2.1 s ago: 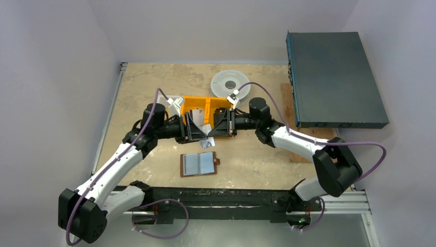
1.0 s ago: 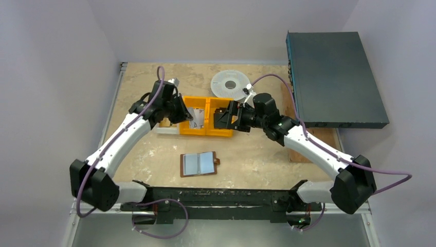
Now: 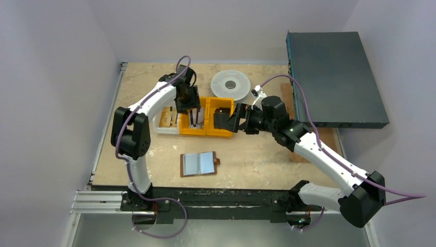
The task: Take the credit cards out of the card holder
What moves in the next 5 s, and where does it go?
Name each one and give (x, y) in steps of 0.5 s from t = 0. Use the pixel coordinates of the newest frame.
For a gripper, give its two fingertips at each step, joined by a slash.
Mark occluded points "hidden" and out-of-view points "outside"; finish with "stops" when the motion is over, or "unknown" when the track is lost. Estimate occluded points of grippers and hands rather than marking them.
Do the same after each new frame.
robot's left gripper: (188, 113)/(199, 111) (184, 109)/(200, 105) (177, 117)/(195, 114) (166, 134)/(185, 130) (153, 144)/(172, 137) (154, 147)/(172, 140) (161, 150)/(178, 142) (177, 162)/(186, 157) (184, 166)/(189, 163) (186, 165)/(187, 165) (188, 164)/(189, 163)
robot's right gripper: (223, 126)/(238, 127) (224, 127)/(240, 129) (222, 131)/(239, 133) (203, 149)/(220, 147) (192, 160)/(203, 157) (188, 164)/(198, 159) (192, 161)/(194, 161) (194, 161)/(195, 161) (194, 161)/(195, 161) (194, 161)/(197, 160) (199, 157)/(208, 155)

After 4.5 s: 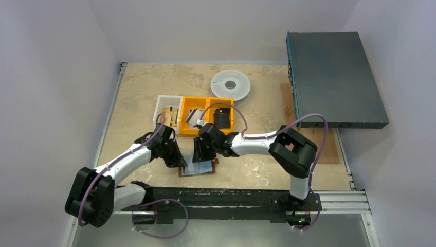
robot's left gripper: (186, 165)/(187, 164) (188, 164)/(190, 163) (198, 161)/(201, 159) (203, 162)/(210, 159) (203, 158)/(211, 155) (190, 152)/(200, 150) (177, 157)/(186, 154) (182, 162)/(186, 160) (185, 161)/(186, 160) (185, 161)/(186, 161) (189, 162)/(190, 162)
robot's right gripper: (194, 160)/(199, 160) (200, 157)/(208, 155) (204, 152)/(213, 150) (210, 152)/(219, 151) (210, 153)/(220, 151) (207, 152)/(218, 150) (197, 158)/(205, 156) (190, 162)/(196, 161) (191, 161)/(196, 161) (194, 161)/(199, 161) (196, 161)/(200, 161)

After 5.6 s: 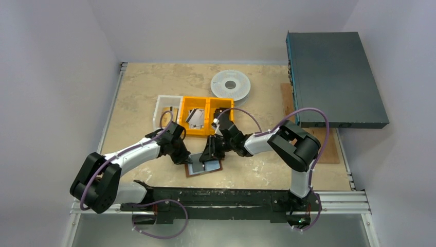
robot's right gripper: (200, 160)/(203, 161) (201, 160)/(203, 161) (202, 160)/(204, 161) (203, 160)/(204, 161) (207, 161)/(208, 161) (204, 161)/(206, 162) (204, 164)/(206, 164) (203, 166)/(204, 166) (204, 166)/(204, 166) (208, 164)/(209, 164) (211, 163)/(212, 163)

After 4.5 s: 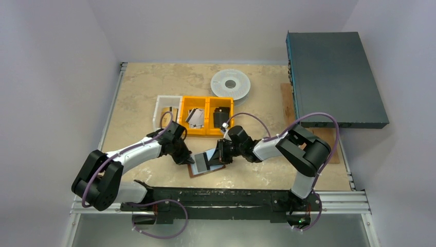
black credit card: (202, 162) (205, 161) (206, 161) (207, 161) (209, 159) (212, 157) (215, 152) (222, 124) (221, 115) stops
robot's left gripper: (192, 163)/(192, 162) (192, 162)/(192, 162) (194, 162)/(195, 162) (200, 163)/(201, 163) (200, 163)/(200, 163) (198, 163)/(198, 163) (193, 161)/(199, 159) (189, 151)/(207, 147) (186, 149)/(204, 146) (183, 148)/(202, 145) (178, 148)/(197, 143)
robot's right gripper: (208, 164)/(209, 164) (211, 163)/(212, 163) (211, 163)/(212, 163) (209, 162)/(213, 163) (211, 163)/(211, 163) (215, 159)/(215, 159) (217, 155)/(218, 155) (225, 130)/(225, 131) (223, 117)/(223, 117) (219, 111)/(226, 113) (214, 111)/(232, 114)

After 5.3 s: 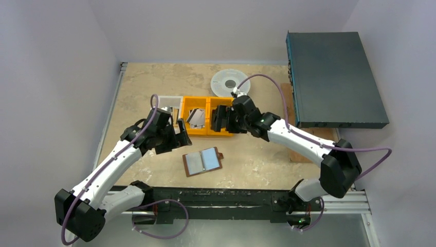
robot's left gripper: (172, 149)/(191, 143) (166, 151)/(185, 143) (157, 153)/(177, 143) (154, 157)/(173, 146) (155, 156)/(173, 146) (160, 158)/(177, 148) (176, 162)/(187, 156) (190, 161)/(190, 161) (191, 162)/(191, 162) (192, 162)/(193, 162) (199, 157)/(200, 157)
robot's right gripper: (212, 127)/(230, 128) (205, 154)/(224, 150) (196, 163)/(215, 156) (194, 163)/(209, 157) (190, 164)/(204, 158) (194, 163)/(200, 160) (198, 161)/(199, 161) (201, 161)/(201, 161) (200, 160)/(202, 160) (206, 155)/(210, 155) (212, 151)/(217, 151)

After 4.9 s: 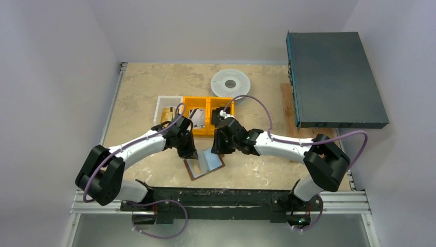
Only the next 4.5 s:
robot's left gripper: (198, 157)/(198, 157) (209, 157)/(210, 157) (208, 158)/(209, 157) (192, 158)/(193, 157) (187, 163)/(188, 162) stops
robot's right gripper: (212, 151)/(216, 151) (217, 149)/(221, 149) (215, 153)/(219, 153) (202, 161)/(207, 159) (198, 163)/(205, 161) (197, 166)/(204, 164) stops

